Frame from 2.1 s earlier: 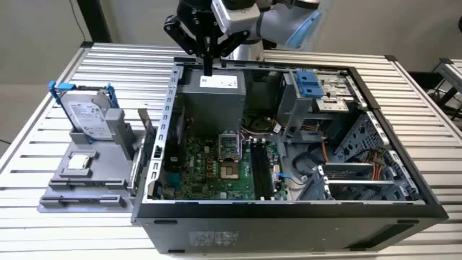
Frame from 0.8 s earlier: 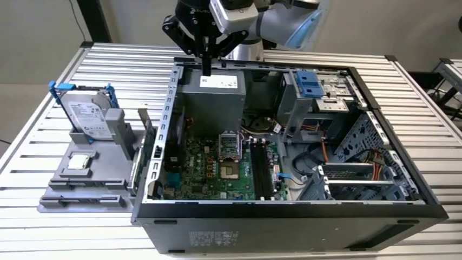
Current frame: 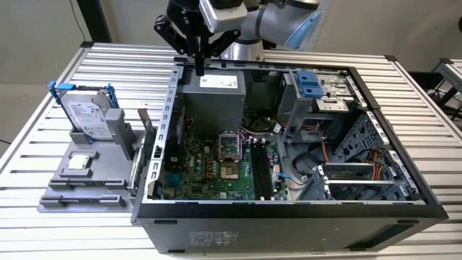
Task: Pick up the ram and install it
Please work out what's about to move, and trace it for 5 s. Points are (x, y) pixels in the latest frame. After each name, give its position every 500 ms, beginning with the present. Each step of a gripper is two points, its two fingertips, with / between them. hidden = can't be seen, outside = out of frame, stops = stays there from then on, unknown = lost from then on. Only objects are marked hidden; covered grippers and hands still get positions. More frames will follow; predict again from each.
gripper: (201, 73)/(201, 73) (196, 72)/(196, 72) (193, 72)/(193, 72) (190, 72)/(190, 72) (185, 72)/(185, 72) (180, 72)/(180, 72) (175, 72)/(175, 72) (168, 71)/(168, 71) (162, 71)/(162, 71) (157, 71)/(157, 71) (151, 70)/(151, 70)

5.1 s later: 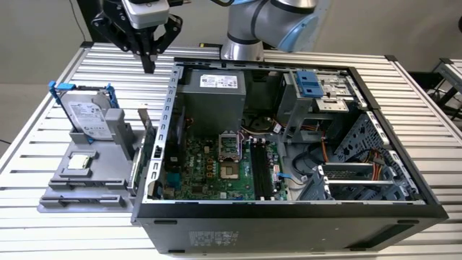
gripper: (151, 70)/(151, 70) (145, 69)/(145, 69) (141, 69)/(141, 69) (136, 68)/(136, 68) (130, 68)/(130, 68) (123, 68)/(123, 68) (115, 67)/(115, 67) (108, 67)/(108, 67) (100, 67)/(100, 67) (92, 66)/(92, 66) (84, 66)/(84, 66)

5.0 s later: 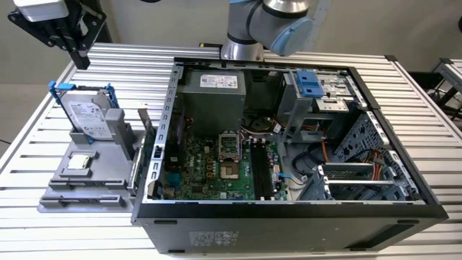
gripper: (84, 66)/(84, 66) (74, 65)/(74, 65) (66, 65)/(66, 65) (62, 65)/(62, 65) (61, 66)/(61, 66) (59, 69)/(59, 69) (58, 70)/(58, 70) (57, 72)/(57, 72) (54, 75)/(54, 75) (52, 79)/(52, 79) (49, 83)/(49, 83)

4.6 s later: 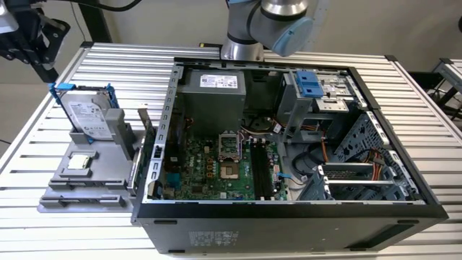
gripper: (51, 79)/(51, 79) (49, 84)/(49, 84) (45, 88)/(45, 88) (41, 95)/(41, 95) (36, 102)/(36, 102) (31, 109)/(31, 109) (26, 117)/(26, 117) (22, 123)/(22, 123) stops

